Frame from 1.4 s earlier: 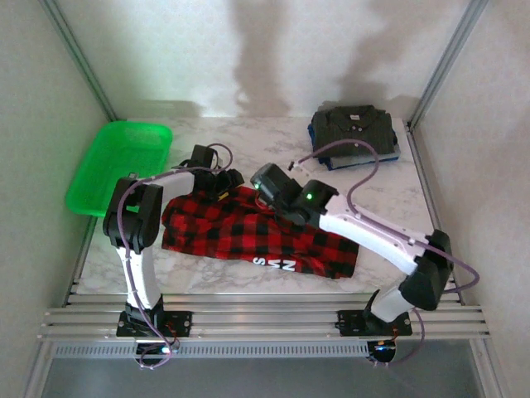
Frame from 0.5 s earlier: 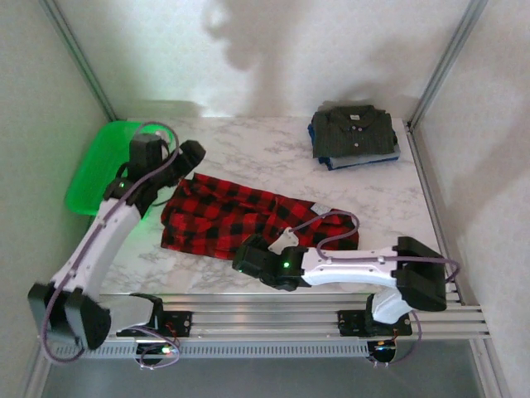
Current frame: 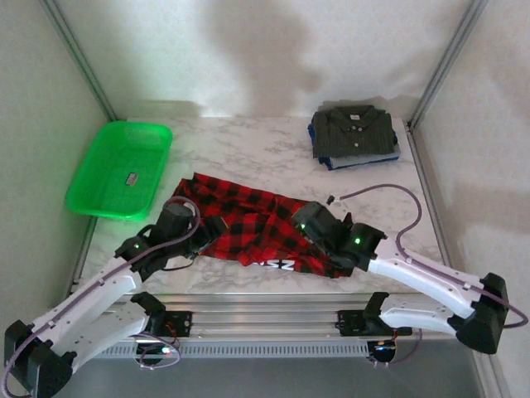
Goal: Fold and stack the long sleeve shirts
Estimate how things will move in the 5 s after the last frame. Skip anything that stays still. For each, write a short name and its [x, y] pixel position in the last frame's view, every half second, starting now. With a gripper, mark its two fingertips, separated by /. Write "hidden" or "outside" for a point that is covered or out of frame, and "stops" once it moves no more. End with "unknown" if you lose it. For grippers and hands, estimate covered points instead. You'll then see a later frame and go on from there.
robot's left gripper: [207, 240]/[223, 226] [217, 266]/[232, 252] [215, 267]/[228, 250] [226, 279]/[241, 263] [241, 279]/[257, 270] [250, 280]/[263, 278] [248, 266]/[248, 266] [221, 222]/[221, 222] [202, 201]/[202, 201] [202, 189]/[202, 189] [198, 181]/[199, 181]
robot's right gripper: [298, 217]/[307, 225] [282, 232]/[284, 233] [262, 257]/[264, 257] [277, 253]/[289, 255] [288, 248]/[310, 252] [297, 247]/[319, 251] [300, 245]/[324, 250] [308, 226]/[335, 236] [303, 215]/[326, 223] [302, 220]/[313, 224] [302, 223]/[310, 226]

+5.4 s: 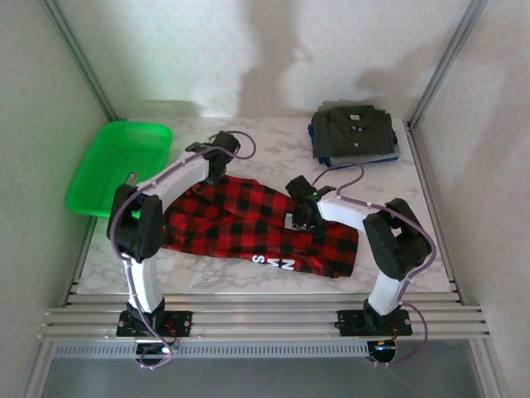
red and black plaid shirt: [257, 226] [255, 225] [255, 225] [254, 225] [234, 223] [217, 211] [217, 210] [221, 207] [232, 202] [243, 197] [248, 195]
robot's left gripper: [197, 176]/[197, 176] [184, 183]/[193, 186] [192, 147]/[216, 146] [200, 206]/[215, 203] [181, 228]/[197, 221] [196, 236]/[211, 225] [186, 205]/[206, 195] [178, 232]/[197, 224] [213, 239]/[229, 230] [207, 214]/[225, 200] [195, 246]/[215, 234]
robot's right gripper: [301, 225]/[309, 228] [300, 223]/[308, 226] [303, 215]/[314, 219] [305, 235]/[314, 240] [284, 206]/[292, 212] [254, 150]/[262, 158] [237, 149]/[250, 156] [225, 225]/[232, 229] [259, 207]/[267, 210] [261, 195]/[279, 202] [285, 238]/[308, 249]

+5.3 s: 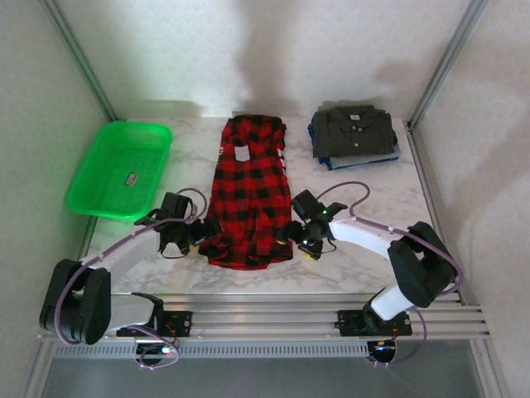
red and black plaid shirt: [248, 195] [248, 195] [248, 194] [247, 195] [245, 194] [246, 188] [247, 181] [248, 174] stops
robot's left gripper: [199, 243]/[219, 231] [209, 244]/[227, 234] [213, 241]/[225, 236] [213, 240]/[214, 239] [208, 236]/[209, 236] [213, 195]/[214, 195] [213, 183]/[214, 183] [215, 181]/[222, 176] [196, 160]/[215, 141] [203, 211]/[203, 211] [219, 205]/[219, 205]
robot's right gripper: [282, 242]/[303, 253] [277, 245]/[297, 255] [275, 245]/[289, 251] [274, 245]/[274, 245] [267, 254]/[267, 254] [270, 199]/[270, 199] [276, 188]/[276, 188] [272, 185]/[277, 189] [273, 153]/[293, 164] [265, 218]/[265, 218] [253, 203]/[253, 203]

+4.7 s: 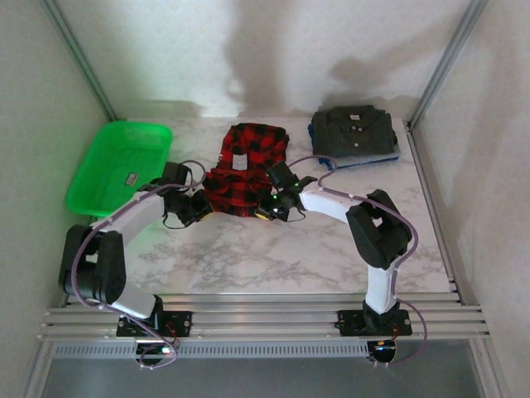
robot's left gripper: [211, 213]/[211, 213] [223, 190]/[223, 190] [223, 151]/[232, 142] [208, 170]/[222, 159] [226, 185]/[239, 178] [239, 161]/[249, 153] [223, 152]/[234, 137] [205, 204]/[217, 190] [214, 218]/[224, 203] [223, 209]/[232, 196] [222, 212]/[232, 200]
robot's right gripper: [259, 214]/[259, 214] [254, 193]/[254, 193] [254, 145]/[265, 152] [262, 186]/[280, 191] [261, 199]/[276, 204] [261, 199]/[274, 204] [263, 191]/[278, 198] [261, 186]/[274, 193] [264, 190]/[277, 199] [269, 176]/[274, 180] [271, 170]/[271, 170]

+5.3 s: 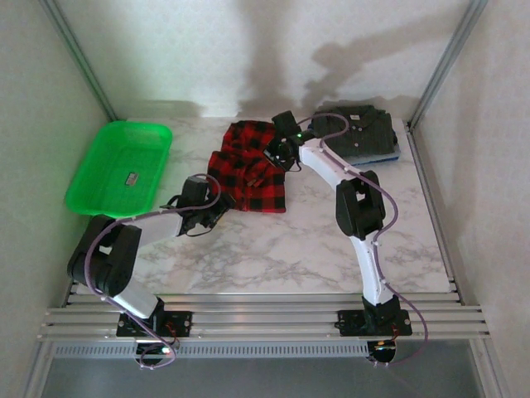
red and black plaid shirt: [248, 169] [248, 167] [248, 167] [248, 167] [248, 167] [248, 167] [248, 167] [248, 168] [248, 169] [246, 183] [245, 196]
robot's left gripper: [222, 214]/[232, 203] [226, 216]/[236, 205] [227, 215]/[237, 205] [228, 217]/[239, 207] [229, 217]/[239, 207] [229, 217]/[242, 207] [240, 167]/[248, 160] [253, 167]/[256, 165] [254, 165]/[257, 163] [263, 164]/[271, 159] [190, 139]/[204, 124]
robot's right gripper: [271, 159]/[271, 159] [261, 151]/[272, 162] [277, 170]/[277, 170] [264, 187]/[264, 187] [253, 165]/[254, 167] [252, 149]/[259, 157] [264, 147]/[275, 155] [271, 189]/[277, 192] [268, 203]/[271, 204] [249, 229]/[252, 230] [245, 208]/[254, 214]

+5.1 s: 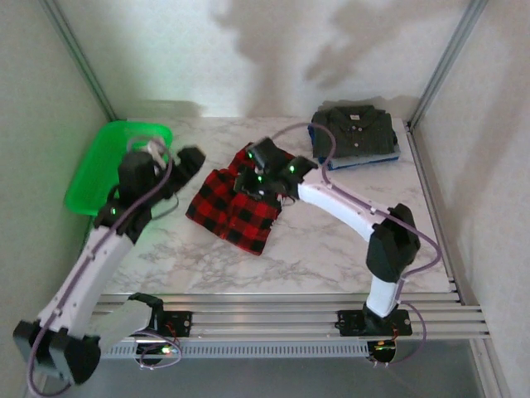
red and black plaid shirt: [244, 199] [244, 199] [244, 199] [244, 199] [248, 200] [251, 201] [265, 221] [270, 232] [270, 232] [268, 230] [264, 229]
robot's left gripper: [189, 168]/[203, 153] [199, 245]/[210, 227] [213, 246]/[222, 228] [219, 241]/[227, 224] [223, 233]/[229, 221] [223, 228]/[223, 227] [218, 225]/[220, 225] [205, 238]/[220, 228] [212, 235]/[225, 226] [227, 226]/[230, 225] [208, 210]/[210, 210]
robot's right gripper: [240, 190]/[249, 193] [223, 186]/[226, 185] [239, 191]/[242, 191] [242, 194]/[244, 194] [242, 194]/[245, 194] [246, 196]/[247, 196] [265, 217]/[266, 217] [265, 226]/[267, 227] stops

